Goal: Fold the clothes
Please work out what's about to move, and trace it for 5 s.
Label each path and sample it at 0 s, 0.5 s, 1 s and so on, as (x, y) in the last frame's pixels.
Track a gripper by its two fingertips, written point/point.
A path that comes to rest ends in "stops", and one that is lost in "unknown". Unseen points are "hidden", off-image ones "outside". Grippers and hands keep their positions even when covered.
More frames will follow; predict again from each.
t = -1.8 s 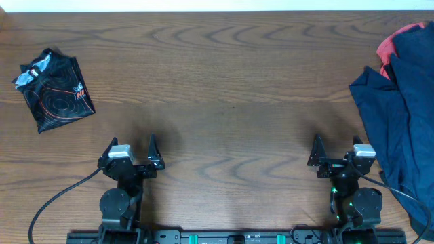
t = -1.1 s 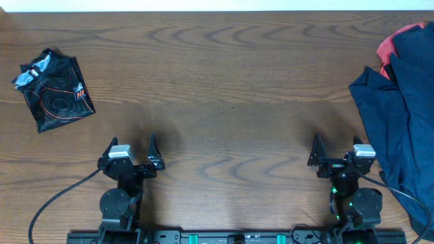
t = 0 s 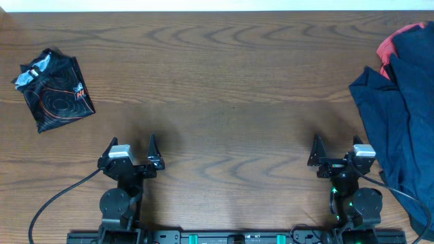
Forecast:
robot's left gripper: (118, 138)/(153, 136) (118, 138)/(153, 136) (118, 138)/(153, 136) (118, 138)/(152, 136) (117, 138)/(152, 136) (112, 136)/(149, 133) (111, 130)/(150, 127) stops
robot's right gripper: (317, 135)/(353, 136) (317, 135)/(353, 136) (317, 135)/(353, 136) (317, 135)/(353, 136) (316, 135)/(352, 136) (325, 135)/(363, 139) (336, 116)/(374, 124) (387, 130)/(404, 140) (389, 139)/(398, 146) (350, 117)/(358, 121) (348, 118)/(366, 125)

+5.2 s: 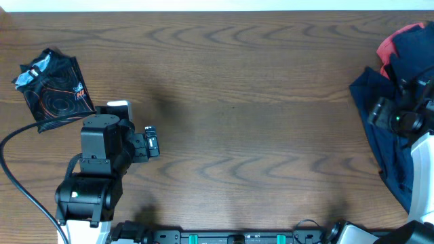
navy blue shorts: (401, 129) (401, 129) (401, 129) (382, 119) (350, 103) (298, 99) (295, 99) (295, 99) (295, 99) (267, 89) (263, 88)
robot's left gripper: (115, 130)/(152, 128) (115, 130)/(153, 128) (115, 130)/(152, 128) (115, 130)/(152, 128) (115, 130)/(152, 128) (114, 128)/(152, 126) (152, 131)/(183, 128) (220, 161)/(248, 155) (253, 174)/(260, 173) (167, 98)/(173, 96) (152, 112)/(179, 96)
robot's right gripper: (372, 110)/(398, 121) (415, 114)/outside (405, 119)/(423, 130) (415, 121)/(415, 121) (341, 78)/(341, 78) (242, 86)/(266, 75) (329, 88)/(366, 91) (344, 95)/(381, 102) stops

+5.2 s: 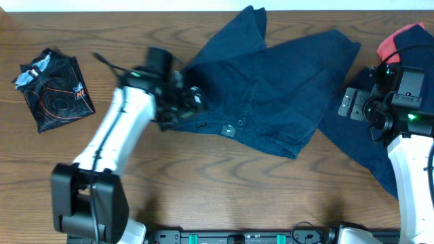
navy blue shorts: (261, 88) (261, 88) (261, 88) (226, 87) (197, 87) (191, 86) (194, 102) (201, 128) (203, 130) stops
robot's left gripper: (181, 122)/(209, 109) (171, 120)/(198, 108) (158, 123)/(183, 110) (169, 114)/(170, 114) (113, 92)/(135, 70) (156, 148)/(184, 133) (176, 184)/(176, 183) (168, 220)/(169, 220) (172, 208)/(173, 208) stops
robot's right gripper: (345, 98)/(382, 106) (345, 99)/(382, 106) (345, 99)/(382, 107) (344, 99)/(382, 107) (344, 100)/(382, 108) (344, 102)/(381, 110) (336, 111)/(366, 117) (273, 110)/(297, 104) (221, 103)/(241, 84) (221, 103)/(237, 88) (227, 96)/(227, 96)

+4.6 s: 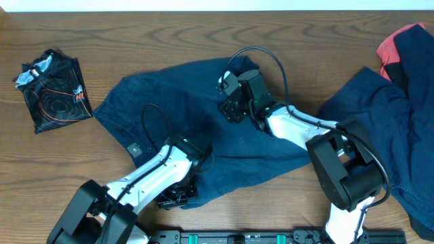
navy blue shorts: (203, 130) (203, 130) (203, 130) (203, 130) (203, 130) (203, 130) (203, 127) (199, 120) (197, 110) (191, 98) (191, 100)
robot's left gripper: (173, 206)/(173, 206) (173, 206)/(174, 206) (173, 206)/(174, 205) (173, 206)/(174, 205) (173, 206)/(174, 205) (173, 206)/(174, 205) (173, 205)/(174, 205) (172, 205)/(173, 205) (167, 186)/(167, 186) (131, 154)/(150, 145) (136, 172)/(160, 157)
robot's right gripper: (219, 107)/(234, 91) (228, 88)/(228, 88) (219, 112)/(235, 98) (221, 95)/(221, 94) (220, 101)/(231, 94) (219, 101)/(228, 97) (218, 81)/(218, 81) (241, 38)/(273, 32) (284, 85)/(318, 85) (293, 106)/(327, 111) (274, 118)/(305, 127)

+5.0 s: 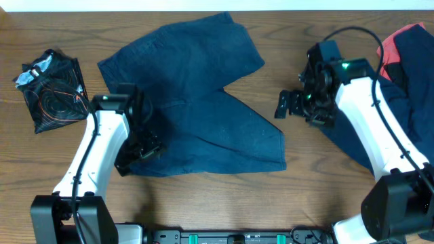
navy blue shorts: (191, 100) (191, 100) (191, 100) (191, 100) (191, 100) (194, 94) (211, 97) (234, 113) (246, 100) (230, 101) (217, 101)
robot's left gripper: (135, 171)/(159, 157) (146, 174)/(165, 157) (145, 174)/(163, 155) (140, 180)/(156, 160) (138, 171)/(145, 161) (145, 163)/(145, 162) (182, 143)/(183, 143) (183, 176)/(184, 176) (151, 119)/(151, 119) (141, 100)/(142, 99) (123, 100)/(138, 87)
robot's right gripper: (275, 116)/(307, 125) (261, 152)/(286, 170) (258, 155)/(274, 174) (262, 152)/(276, 171) (264, 159)/(267, 163) (272, 153)/(272, 153) (317, 134)/(317, 134) (344, 128)/(344, 128) (325, 44)/(325, 44) (275, 50)/(275, 50) (257, 49)/(283, 48)

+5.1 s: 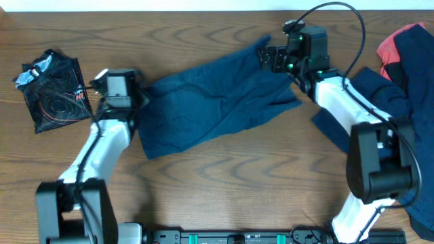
navy blue shorts: (217, 101) (220, 101) (222, 102) (223, 102) (223, 102) (223, 102) (224, 103) (226, 104) (231, 106) (230, 120) (211, 121)
robot's left gripper: (118, 106)/(135, 91) (133, 138)/(153, 122) (132, 140)/(155, 122) (133, 141)/(155, 123) (133, 138)/(156, 120) (141, 131)/(162, 114) (144, 130)/(165, 113) (148, 122)/(170, 106) (169, 119)/(171, 118) (163, 138)/(164, 138) (155, 106)/(155, 106)
robot's right gripper: (259, 52)/(286, 51) (269, 108)/(283, 108) (288, 117)/(302, 119) (293, 101)/(311, 105) (289, 107)/(298, 111) (292, 109)/(292, 109) (307, 128)/(307, 128) (293, 128)/(300, 130) (285, 116)/(290, 117) (257, 107)/(257, 107) (205, 149)/(205, 149)

